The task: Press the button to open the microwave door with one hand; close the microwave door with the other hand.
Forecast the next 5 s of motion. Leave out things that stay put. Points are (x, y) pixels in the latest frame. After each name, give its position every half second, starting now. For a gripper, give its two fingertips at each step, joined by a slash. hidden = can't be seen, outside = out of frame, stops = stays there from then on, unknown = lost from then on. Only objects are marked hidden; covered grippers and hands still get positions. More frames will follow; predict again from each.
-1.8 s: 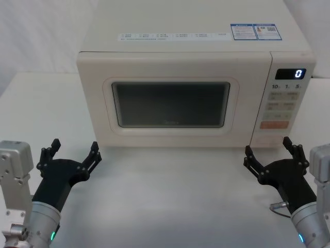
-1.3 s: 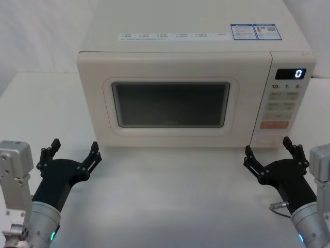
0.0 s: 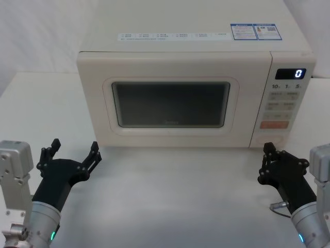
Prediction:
right gripper: (267, 144)/(271, 144) (267, 144)/(271, 144) (267, 143)/(272, 142) (271, 142)/(275, 141) (281, 141)/(285, 140) (273, 142)/(278, 141) (266, 143)/(270, 142) (265, 143)/(269, 142) (269, 140)/(273, 140) (268, 138)/(272, 138) (268, 136)/(272, 136)

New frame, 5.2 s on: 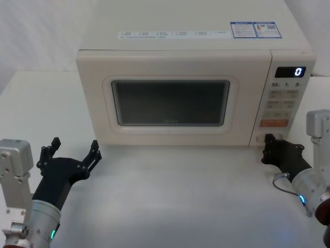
cream microwave door with window: (174, 99) (165, 110) (149, 141) (109, 150) (104, 151) stops
right gripper: (267, 135)/(271, 135) (264, 136)/(269, 135) (263, 138)/(267, 137) (265, 138)/(269, 137) (268, 139)/(272, 138) (275, 138)/(279, 138) (296, 133)/(300, 133) (320, 131)/(322, 130) (327, 131)/(329, 129) (319, 131)/(329, 127) (313, 132)/(329, 126)

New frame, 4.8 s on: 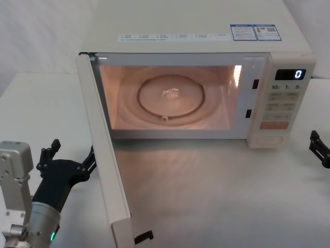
cream microwave door with window: (105, 151) (105, 151) (105, 151) (105, 151) (105, 151) (105, 151) (105, 151) (105, 151) (105, 151) (112, 152) (153, 146)
left gripper: (57, 141)/(95, 144) (57, 141)/(95, 143) (57, 141)/(95, 143) (59, 140)/(93, 143) (62, 140)/(90, 142) (70, 141)/(81, 142) (70, 140)/(75, 140) (62, 128)/(67, 128) (60, 111)/(65, 112) (80, 111)/(86, 114) (108, 108)/(113, 113)

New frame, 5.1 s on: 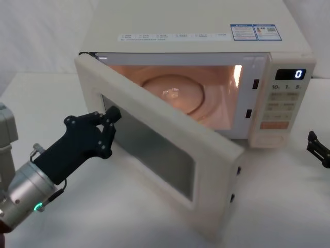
cream microwave door with window: (161, 144) (168, 136) (171, 129) (174, 120) (175, 110) (175, 106) (175, 103) (175, 101) stops
left gripper: (113, 107)/(119, 112) (132, 99)/(137, 103) (170, 100)/(175, 105) (200, 97)/(204, 102) (202, 90)/(207, 94) (200, 81)/(205, 85) (200, 73)/(204, 76) (198, 66)/(203, 70) (198, 65)/(203, 68) (199, 66)/(204, 69) (209, 70)/(214, 73)

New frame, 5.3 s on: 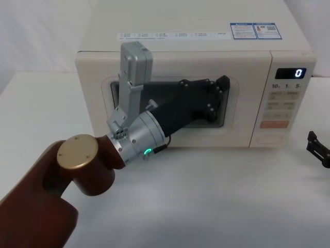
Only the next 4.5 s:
left gripper: (224, 76)/(228, 80) (206, 96)/(210, 99) (156, 98)/(161, 101) (103, 104)/(108, 106) (65, 116)/(71, 117) (55, 127)/(60, 128) (57, 138)/(61, 138) (54, 140)/(63, 141) (51, 142)/(64, 144) (45, 142)/(71, 144)

